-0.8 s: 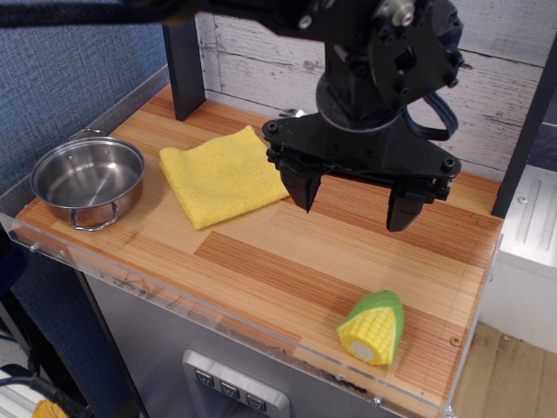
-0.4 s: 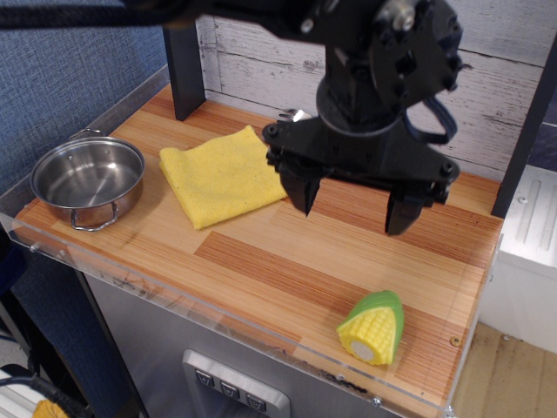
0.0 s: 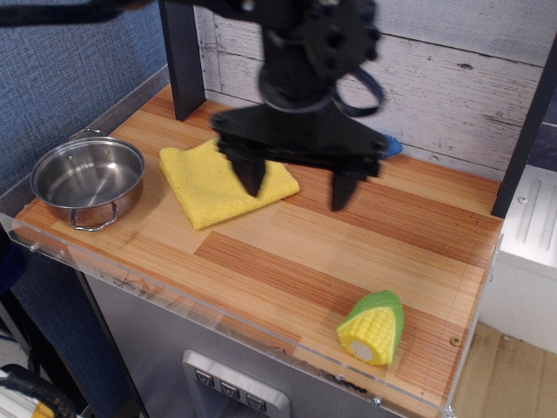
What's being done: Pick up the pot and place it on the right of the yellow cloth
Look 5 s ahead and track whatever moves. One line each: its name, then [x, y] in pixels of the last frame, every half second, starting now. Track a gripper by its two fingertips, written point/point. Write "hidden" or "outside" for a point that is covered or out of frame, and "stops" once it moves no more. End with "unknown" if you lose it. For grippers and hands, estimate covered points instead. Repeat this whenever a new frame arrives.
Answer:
steel pot: [89, 181] [89, 181] [89, 181] [89, 181] [89, 181] [89, 181] [85, 187] [85, 191] [114, 169] [201, 131] [312, 125]
black robot gripper: [254, 196]/[337, 210] [219, 186]/[295, 192] [183, 176]/[253, 174] [145, 176]/[211, 169] [116, 186]/[179, 179] [110, 197]/[163, 193] [127, 193]/[151, 195] [131, 188]/[146, 190] [155, 159]/[169, 162] [245, 123]/[258, 127] [360, 123]/[374, 126]

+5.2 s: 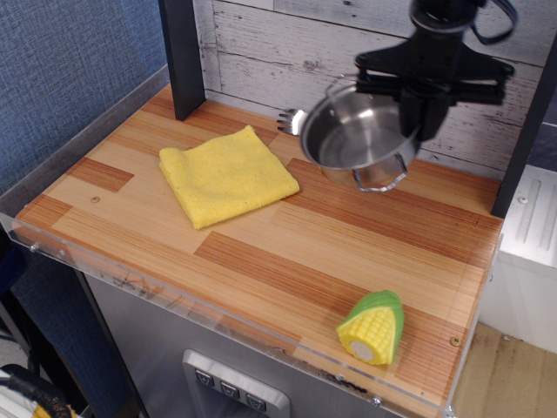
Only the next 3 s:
steel pot: [359, 135] [374, 169] [388, 203] [385, 221] [372, 227] [366, 229] [366, 229]
black robot gripper: [408, 137]/[424, 140] [421, 177]/[437, 182] [434, 217]/[451, 223] [426, 237]/[452, 245] [403, 246]/[446, 255] [388, 228]/[451, 238] [387, 181]/[466, 189]

